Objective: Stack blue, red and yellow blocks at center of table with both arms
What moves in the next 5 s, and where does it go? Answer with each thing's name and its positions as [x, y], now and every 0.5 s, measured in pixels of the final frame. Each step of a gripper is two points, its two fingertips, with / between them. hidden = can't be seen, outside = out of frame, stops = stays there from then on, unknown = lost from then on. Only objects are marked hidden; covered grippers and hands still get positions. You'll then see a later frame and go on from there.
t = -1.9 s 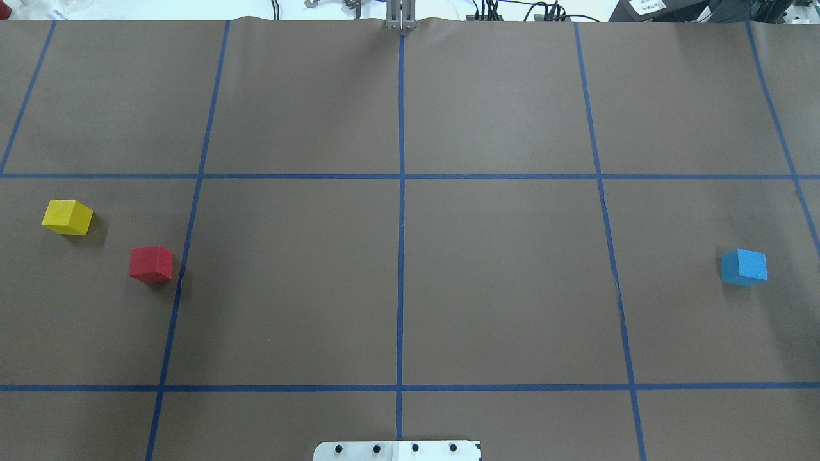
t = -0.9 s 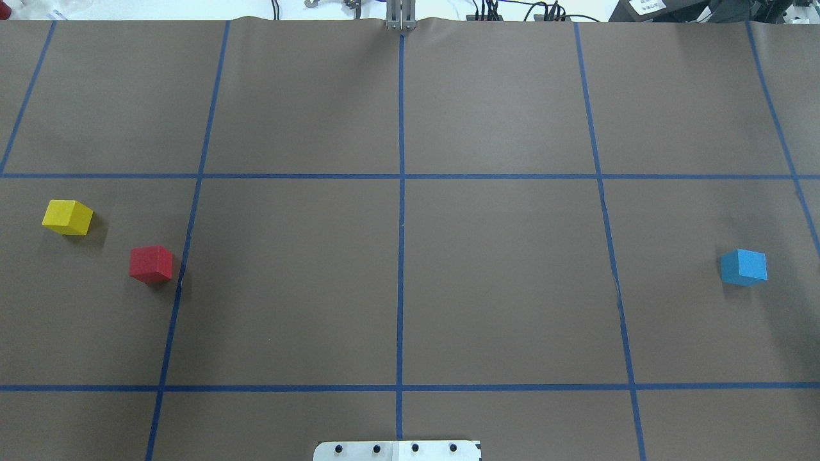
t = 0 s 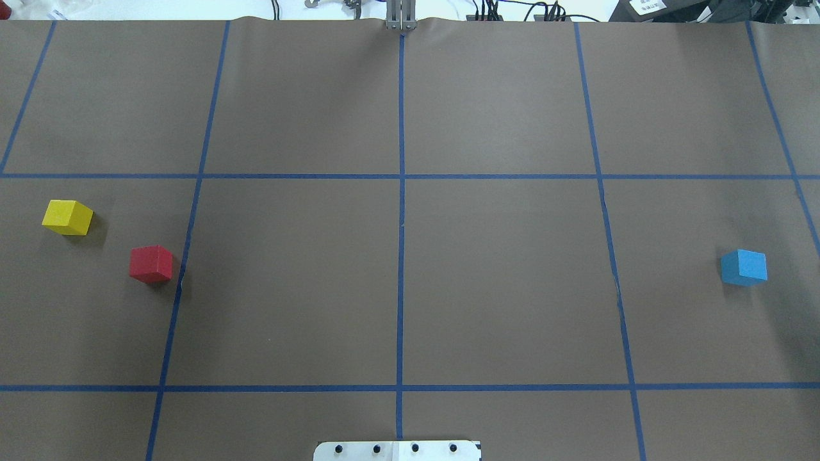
blue block: [743, 268] [743, 268] [743, 268] [736, 263] [713, 250] [689, 236] [599, 204] hidden hidden hidden [402, 219]
robot's right gripper: outside [799, 194]/outside [741, 235]/[789, 240] [731, 258]/[778, 261] [725, 270]/[770, 271] [705, 260]/[731, 258] [587, 203]/[611, 197] [457, 192]/[483, 189] [390, 216]/[416, 215] [388, 225]/[414, 224] [382, 194]/[428, 193]

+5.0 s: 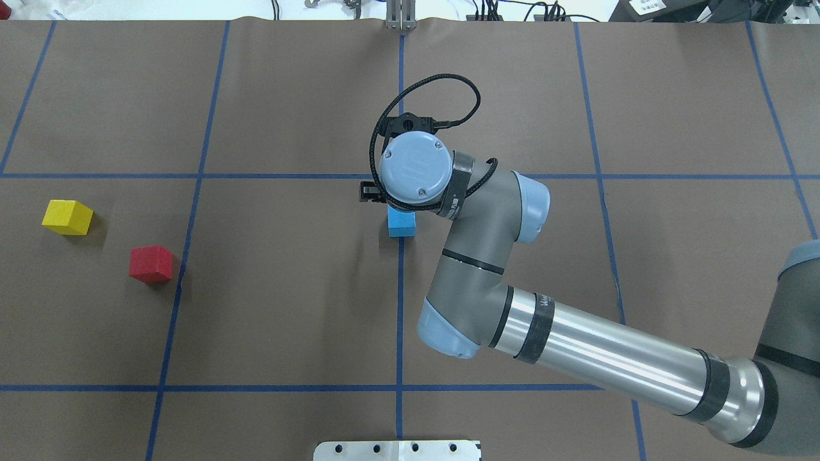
red block: [151, 264] [151, 264] [151, 264] [151, 264] [151, 264] [153, 262] [157, 259] [212, 239] [311, 203] [365, 196] [395, 203]
robot's left gripper: outside outside outside/[10, 153] [86, 211]/[134, 217] [120, 245]/[167, 251] [132, 254]/[178, 261] [149, 258]/[177, 263] [192, 229]/[220, 235] [299, 191]/[328, 196] [380, 188]/[410, 190] [392, 200]/[419, 203]
robot's right gripper: [381, 196]/[427, 196] [456, 94]/[508, 94] [655, 33]/[704, 22] [801, 60]/outside [817, 67]/outside [817, 67]/outside [816, 64]/outside outside outside outside outside

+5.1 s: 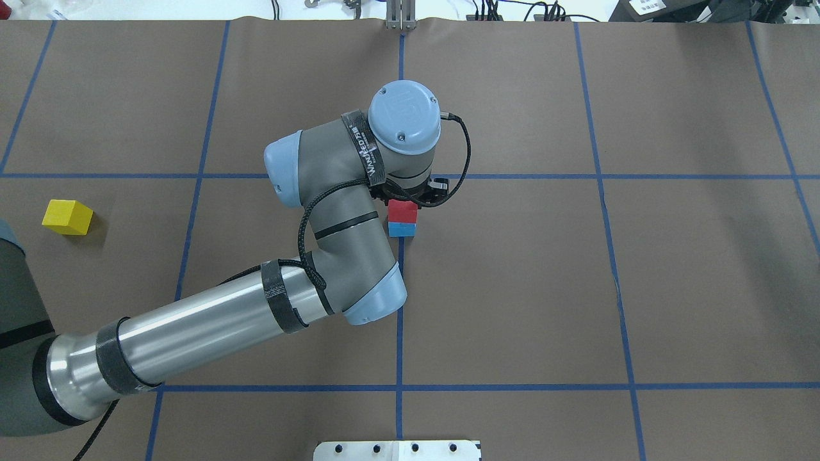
robot's left gripper: [392, 202]/[420, 205] [392, 205]/[419, 207] [391, 206]/[419, 207] [391, 206]/[419, 207] [389, 207]/[417, 209] [389, 207]/[418, 209] [381, 205]/[428, 207] [347, 181]/[399, 187] [155, 138]/[206, 157] [18, 160]/[66, 179] [13, 184]/[58, 194]

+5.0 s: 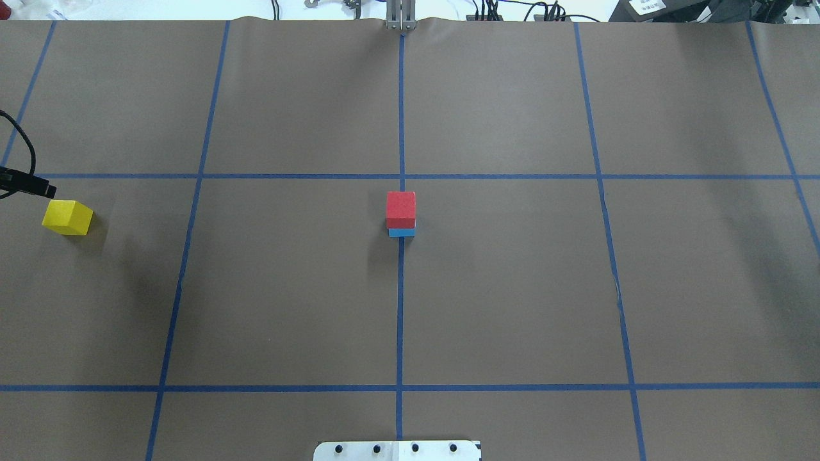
yellow block: [68, 216] [68, 216] [72, 214] [83, 208] [150, 201] [273, 193] [363, 190] [390, 196] [404, 199] stops
robot's left gripper: [13, 184]/[57, 194] [36, 196]/[79, 200] [51, 211]/[94, 216] [72, 213]/[97, 218] [121, 173]/[149, 178] [260, 170]/[290, 173] [362, 191]/[393, 192] [390, 195]/[420, 197] stops

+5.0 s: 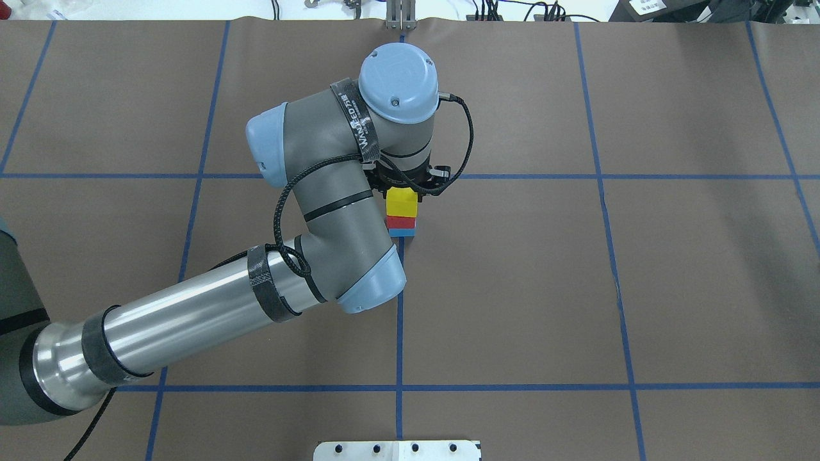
robot's left gripper: [391, 195]/[421, 198] [390, 195]/[420, 198] [392, 194]/[422, 197] [381, 189]/[428, 194] [318, 153]/[372, 160] [102, 94]/[157, 118] outside outside outside outside outside

